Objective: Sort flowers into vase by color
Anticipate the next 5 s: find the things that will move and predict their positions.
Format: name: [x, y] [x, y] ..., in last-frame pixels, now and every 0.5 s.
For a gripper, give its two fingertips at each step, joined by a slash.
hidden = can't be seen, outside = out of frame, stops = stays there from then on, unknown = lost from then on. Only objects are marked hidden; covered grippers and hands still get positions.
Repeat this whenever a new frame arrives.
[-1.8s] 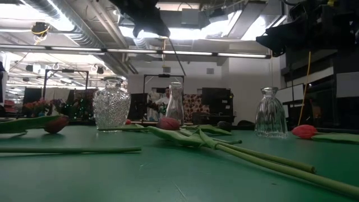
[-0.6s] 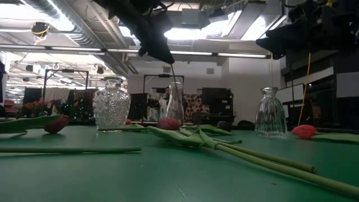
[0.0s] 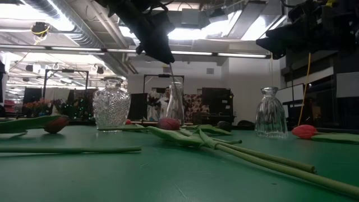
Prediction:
dark purple tulip: [167, 56] [177, 61] [173, 62] [169, 63] [165, 64] stops
robot's left gripper: [170, 63]/[174, 61] [176, 58]/[180, 56] [171, 53]/[174, 51] [158, 50]/[161, 49] [152, 47]/[156, 46] [135, 33]/[139, 30] [130, 20]/[130, 12] outside outside outside outside
robot's right gripper: [267, 32]/[258, 40] [267, 32]/[258, 40] [267, 31]/[258, 40] [266, 32]/[258, 41] [264, 33]/[257, 43] [264, 32]/[257, 44] [275, 24]/[264, 43] [297, 32]/[287, 55] [340, 110]/[341, 120] [338, 130]/[341, 133] [336, 120]/[338, 123]

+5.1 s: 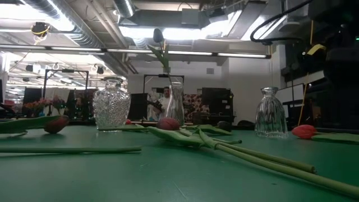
bright red tulip: [335, 136] [335, 136] [335, 136] [335, 136] [335, 136] [335, 136] [335, 136] [333, 135] [314, 122] [293, 97] [271, 57]
robot's right gripper: [338, 121]/[340, 123] [327, 120]/[333, 121] [326, 119]/[332, 121] [326, 119]/[334, 121] [329, 120]/[339, 123] [343, 140]/[353, 139] [353, 142]/[358, 142] [346, 140]/[347, 140] [304, 121]/[304, 121] [278, 85]/[279, 85] [266, 34]/[267, 34]

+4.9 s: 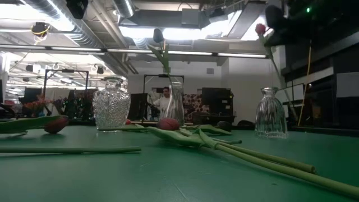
bright red tulip: [273, 63] [261, 35] [266, 21] [268, 15] [268, 22] [270, 34] [272, 45] [272, 51] [270, 53] [271, 61] [273, 68]
robot's right gripper: [267, 42]/[268, 42] [258, 16]/[258, 16] outside outside outside [270, 6]/[270, 6] [273, 22]/[274, 23] [272, 29]/[272, 30] [271, 34]/[271, 36] [270, 32]/[272, 39] [270, 32]/[271, 39]

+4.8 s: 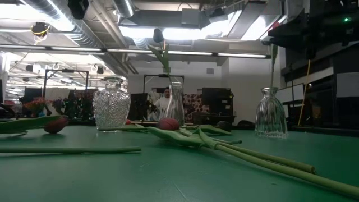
robot's left gripper: outside [137, 30]/[140, 20] [176, 34]/[182, 26] [198, 74]/[205, 73] [197, 98]/[204, 98] [208, 92]/[215, 90] [213, 100]/[220, 99] [204, 115]/[210, 115] [203, 116]/[209, 117] [200, 126]/[206, 128] [194, 129]/[200, 131]

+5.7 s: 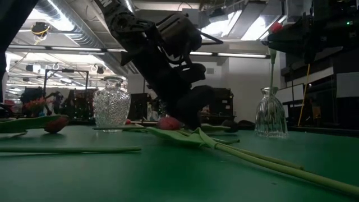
dark purple tulip: [181, 127] [194, 109] [190, 52] [130, 10] [112, 4] [116, 10] [121, 15] [128, 20] [125, 27] [129, 35] [136, 45]
robot's left gripper: [198, 129]/[199, 129] [214, 107]/[215, 107] [205, 49]/[205, 49] outside outside outside outside outside [134, 4]/[134, 4] [139, 14]/[139, 14] [144, 29]/[144, 28]

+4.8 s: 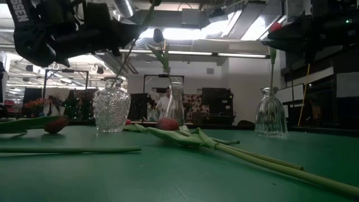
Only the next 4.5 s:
dark purple tulip: [135, 44] [137, 48] [140, 52] [140, 52] [134, 52] [131, 52] [131, 52] [131, 52] [124, 51] [124, 50]
robot's left gripper: [144, 28]/[144, 28] [143, 36]/[143, 34] [144, 40]/[146, 36] [143, 42]/[146, 38] [132, 33]/[136, 29] [118, 33]/[121, 27] [113, 44]/[116, 39] [110, 53]/[113, 49] [108, 56]/[112, 53] [104, 58]/[109, 56]
robot's right gripper: [269, 35]/[271, 43] [270, 33]/[270, 41] [270, 32]/[269, 40] [270, 34]/[269, 42] [264, 26]/[264, 35] [230, 26]/[234, 32] [185, 37]/[190, 42] [158, 30]/[164, 34] [138, 21]/[144, 26] [134, 18]/[140, 23]

